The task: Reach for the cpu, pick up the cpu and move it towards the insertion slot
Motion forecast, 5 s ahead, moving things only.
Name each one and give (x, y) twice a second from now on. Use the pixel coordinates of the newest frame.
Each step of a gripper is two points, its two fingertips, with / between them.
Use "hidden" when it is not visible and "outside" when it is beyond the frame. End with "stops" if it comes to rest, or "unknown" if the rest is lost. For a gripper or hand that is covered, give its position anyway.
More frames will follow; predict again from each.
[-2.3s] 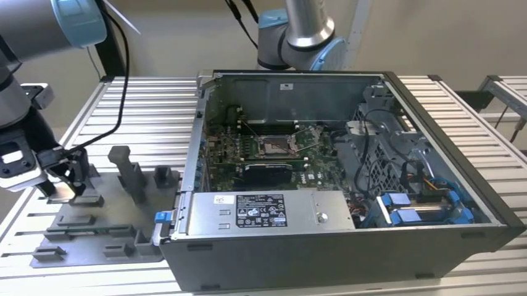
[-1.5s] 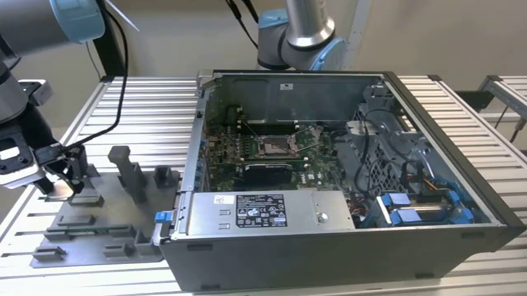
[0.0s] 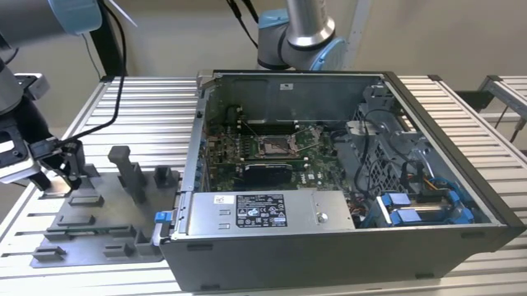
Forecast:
square silver CPU: (57, 187) (56, 186) (55, 185) (54, 183) (54, 183) (53, 182) (53, 181) stops
gripper: (60, 186)/(60, 186) (59, 184)/(59, 184) (59, 183)/(59, 183) (58, 182)/(58, 182) (57, 182)/(57, 182) (57, 181)/(57, 181) (56, 180)/(56, 180) (56, 179)/(56, 179) stops

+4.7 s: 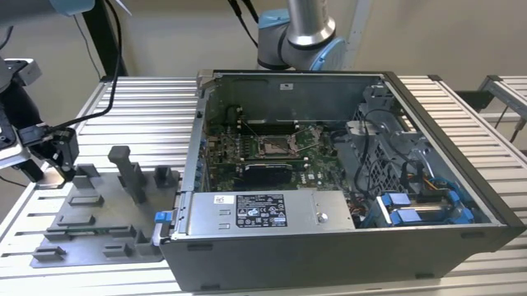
square silver CPU: (51, 178) (50, 177) (49, 176) (48, 174) (47, 174) (46, 173) (45, 172) (44, 171) stops
gripper: (54, 177)/(54, 177) (53, 176)/(53, 176) (53, 175)/(53, 175) (52, 174)/(52, 174) (51, 173)/(51, 173) (50, 172)/(50, 172) (50, 171)/(50, 171) (49, 170)/(49, 170) stops

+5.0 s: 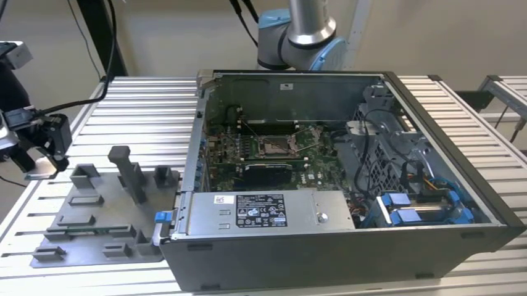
square silver CPU: (42, 169) (41, 167) (40, 165) (38, 163) (37, 161) (35, 160) (34, 158) (33, 157) (32, 156) (30, 154) (28, 151)
gripper: (47, 168)/(47, 168) (46, 166)/(46, 166) (45, 164)/(45, 164) (43, 163)/(43, 163) (42, 161)/(42, 161) (41, 159)/(41, 159) (40, 158)/(40, 158) (38, 156)/(38, 156) (38, 155)/(38, 155) (37, 154)/(37, 154) (35, 151)/(35, 151)

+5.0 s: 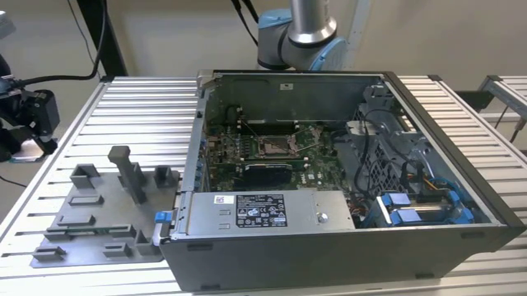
square silver CPU: (28, 151) (26, 148) (23, 145) (21, 143) (19, 140) (19, 139) (22, 139) (26, 138) (29, 138) (36, 138) (44, 138)
gripper: (35, 151)/(35, 151) (32, 148)/(32, 148) (30, 145)/(30, 145) (28, 143)/(28, 143) (27, 140)/(27, 140) (26, 139)/(26, 139) (26, 139)/(26, 139) (29, 139)/(29, 139) (35, 139)/(35, 139) (44, 139)/(44, 139) (52, 138)/(52, 138)

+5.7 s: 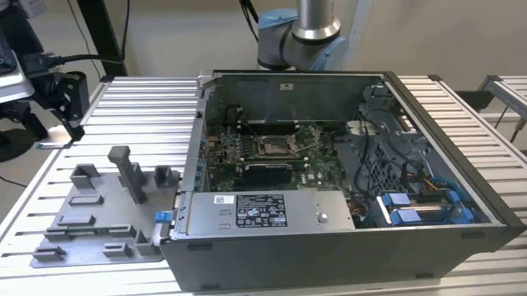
square silver CPU: (56, 137) (62, 137) (68, 137) (73, 137) (79, 136) (84, 136) (90, 136) (96, 136) (103, 136) (109, 136) (114, 135)
gripper: (61, 138)/(61, 138) (68, 138)/(68, 138) (73, 138)/(73, 138) (79, 138)/(79, 138) (84, 138)/(84, 138) (89, 138)/(89, 138) (95, 138)/(95, 138) (100, 137)/(100, 137) (107, 137)/(107, 137) (114, 137)/(114, 137) (119, 137)/(119, 137)

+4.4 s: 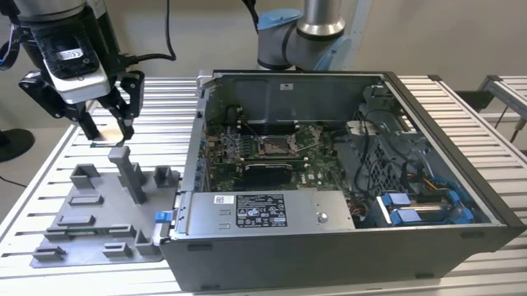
square silver CPU: (108, 136) (113, 135) (116, 134) (119, 133) (123, 133) (126, 133) (130, 133) (133, 132) (137, 132) (141, 132) (146, 132)
gripper: (113, 137)/(113, 137) (118, 137)/(118, 137) (122, 136)/(122, 136) (125, 135)/(125, 135) (130, 135)/(130, 135) (136, 135)/(136, 135) (137, 135)/(137, 135) (138, 135)/(138, 135) (140, 135)/(140, 135) (144, 135)/(144, 135) (149, 135)/(149, 135)

